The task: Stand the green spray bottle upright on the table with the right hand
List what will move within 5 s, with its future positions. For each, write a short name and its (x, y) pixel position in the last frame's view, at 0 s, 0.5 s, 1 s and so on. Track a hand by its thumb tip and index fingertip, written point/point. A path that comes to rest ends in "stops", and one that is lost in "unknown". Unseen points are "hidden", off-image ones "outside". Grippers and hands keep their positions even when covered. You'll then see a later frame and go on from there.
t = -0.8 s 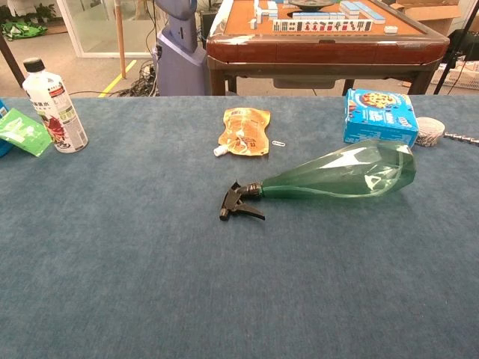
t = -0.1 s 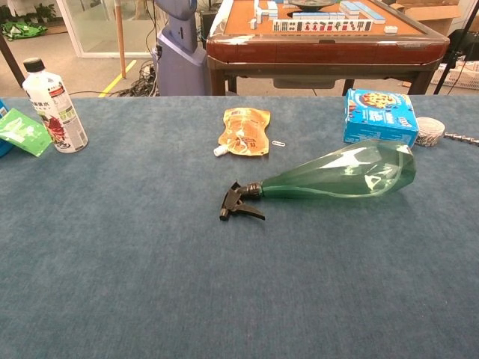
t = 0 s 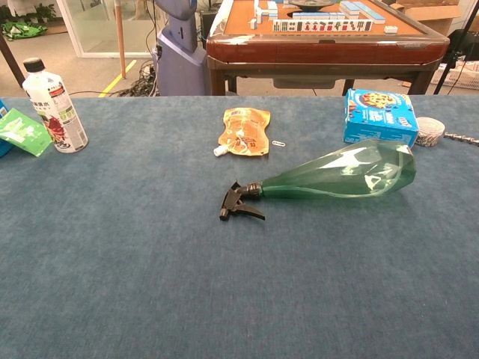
green spray bottle: (335, 178) (335, 178) (335, 178) (335, 178) (335, 178) (335, 177) (335, 172) (323, 158) (300, 132) (291, 118) (297, 124)
right robot hand: outside outside (364, 154)/(321, 108) (314, 173)/(275, 132) (294, 194)/(257, 159) (295, 197)/(261, 167) (299, 193)/(275, 171) (285, 168)/(269, 145) (270, 112)/(263, 83) (281, 83)/(275, 60) (291, 100)/(285, 69)

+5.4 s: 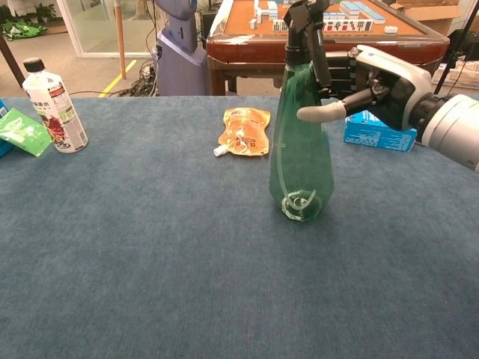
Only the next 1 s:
green spray bottle: (302, 129) (320, 128) (323, 128)
right robot hand: (299, 114)/(293, 76) (316, 109)/(307, 45) (328, 115)/(318, 37)

